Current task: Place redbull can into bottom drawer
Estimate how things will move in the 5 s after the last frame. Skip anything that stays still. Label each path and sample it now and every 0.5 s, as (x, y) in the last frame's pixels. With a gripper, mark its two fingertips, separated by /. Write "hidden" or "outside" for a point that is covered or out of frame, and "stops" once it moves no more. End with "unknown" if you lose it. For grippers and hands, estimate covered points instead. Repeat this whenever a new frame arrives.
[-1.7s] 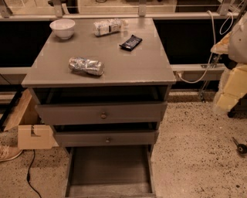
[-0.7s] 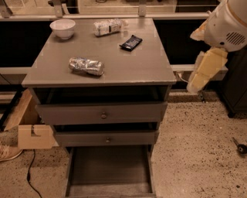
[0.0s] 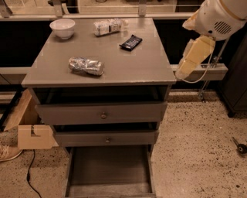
silver Red Bull can: (86, 66) (86, 66) (86, 66) (86, 66) (86, 66) (86, 66) (86, 66) (86, 66) (89, 66) (96, 68) (108, 74)
robot gripper with yellow fingers: (179, 78)/(177, 73) (158, 71)/(156, 66) (137, 67)/(135, 62) (115, 64)/(113, 60) (93, 61)/(92, 57) (90, 64)/(90, 59) (83, 74)/(84, 66) (79, 80)/(83, 69) (85, 78)/(89, 68) (95, 79)/(99, 70) (109, 86)/(113, 76)

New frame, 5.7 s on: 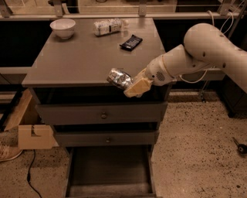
silver Red Bull can: (124, 82) (126, 90) (136, 106) (141, 125) (142, 133) (139, 147) (135, 157) (130, 164) (126, 172) (120, 173) (115, 174)
robot gripper with yellow fingers: (127, 95)/(131, 84) (128, 103)/(133, 92) (138, 119)/(143, 108) (143, 138)/(148, 127) (144, 145)/(149, 135) (139, 160)/(144, 150) (135, 169)/(139, 160) (130, 175)/(134, 167) (125, 182)/(129, 174) (119, 183)/(123, 176) (114, 183)/(118, 176)

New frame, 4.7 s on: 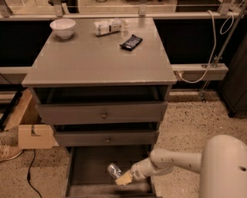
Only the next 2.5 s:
silver Red Bull can: (118, 174) (114, 174) (110, 174) (107, 178) (106, 183) (105, 184)
robot gripper with yellow fingers: (117, 183)/(121, 176) (113, 182)/(117, 175) (109, 181)/(113, 175) (103, 182)/(109, 175) (102, 184)/(108, 176) (104, 183)/(109, 176)

